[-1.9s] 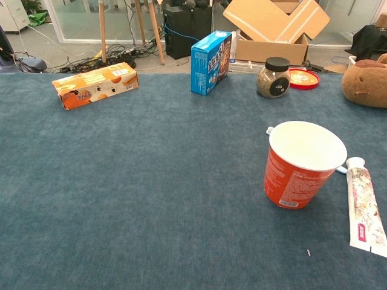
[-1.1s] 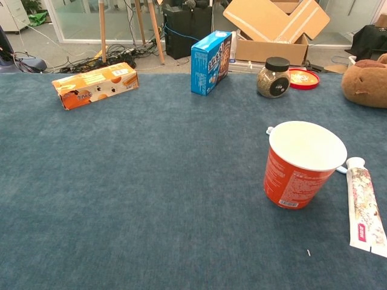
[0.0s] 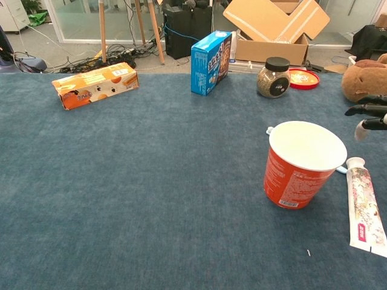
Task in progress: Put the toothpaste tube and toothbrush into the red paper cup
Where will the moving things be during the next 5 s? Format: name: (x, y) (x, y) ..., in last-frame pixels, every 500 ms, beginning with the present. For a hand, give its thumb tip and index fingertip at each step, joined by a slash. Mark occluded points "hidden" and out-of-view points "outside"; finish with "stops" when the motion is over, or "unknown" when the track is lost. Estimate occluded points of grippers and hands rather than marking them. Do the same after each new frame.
white floral toothpaste tube: (365, 207) (365, 207) (365, 207) (362, 208) (367, 203) (370, 196) (369, 193) stops
five-fingered robot hand: (386, 164)/(359, 140) (385, 181)/(349, 155) (376, 189)/(343, 163) (372, 189)/(345, 170) (379, 185)/(363, 169) (386, 177)/(382, 161) outside (386, 167)/(364, 138) (386, 180)/(362, 156) (386, 188)/(361, 166) (386, 187)/(370, 168)

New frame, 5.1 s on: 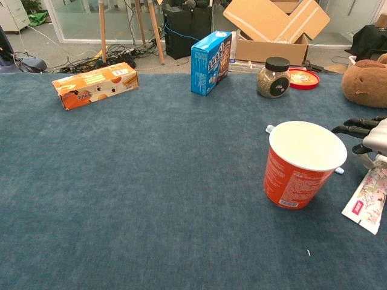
white floral toothpaste tube: (371, 193) (378, 187) (371, 185) stops
five-fingered robot hand: (386, 186)/(372, 168) (386, 176)/(385, 163) (386, 160)/(386, 143) (386, 174)/(378, 150) (386, 192)/(352, 163) (386, 198)/(353, 166) (386, 204)/(355, 179) (386, 205)/(355, 183) (384, 205)/(355, 184) stops

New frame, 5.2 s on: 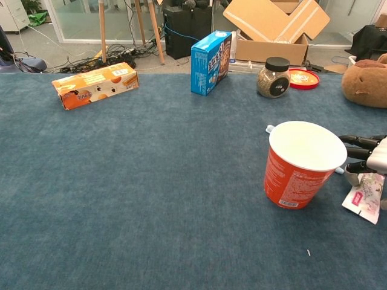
white floral toothpaste tube: (369, 184) (377, 170) (385, 154) (379, 150) (379, 142) (382, 126) (385, 102) (377, 96) (360, 101) (348, 107) (352, 116)
five-fingered robot hand: (381, 204)/(357, 185) (386, 187)/(366, 172) (386, 163)/(385, 146) (386, 153)/(386, 138) outside outside outside outside outside (384, 109)/(362, 85) (386, 117)/(362, 97)

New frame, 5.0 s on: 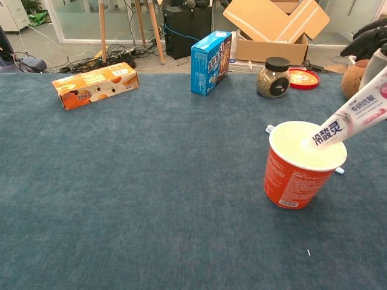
white floral toothpaste tube: (352, 116) (344, 117) (326, 122) (310, 131) (296, 136) (285, 142) (290, 154) (305, 163) (310, 165) stops
five-fingered robot hand: (386, 117)/(362, 97) (371, 121)/(348, 101) (347, 126)/(327, 106) (328, 134)/(308, 115) (312, 138)/(297, 122) (299, 141)/(290, 130) (297, 140)/(295, 136) (305, 132)/(302, 132) (344, 104)/(340, 96) (376, 87)/(359, 76) (373, 93)/(350, 97)

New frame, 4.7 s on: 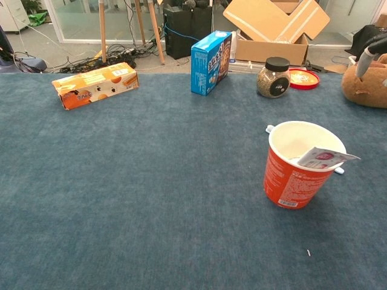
five-fingered robot hand: (383, 83)/(359, 76) (366, 100)/(345, 112) (347, 123)/(331, 138) (337, 138)/(326, 150) (335, 142)/(324, 153) (339, 143)/(332, 152) (356, 129)/(345, 144) (360, 134)/(348, 151) (358, 140)/(346, 156) (354, 143)/(337, 157) (350, 129)/(329, 142)

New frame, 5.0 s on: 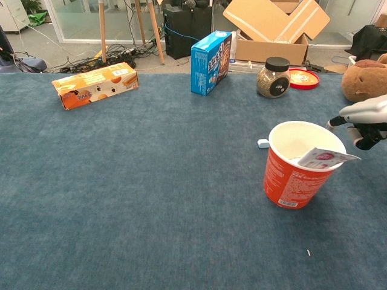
five-fingered robot hand: (350, 129)/(329, 142) (350, 112)/(328, 103) (329, 110)/(313, 84) (319, 125)/(310, 105) (320, 137)/(309, 121) (317, 140)/(305, 128) (312, 143)/(300, 131) (308, 146)/(297, 134) (306, 149)/(295, 137) (304, 150)/(296, 139) (302, 151)/(297, 142)

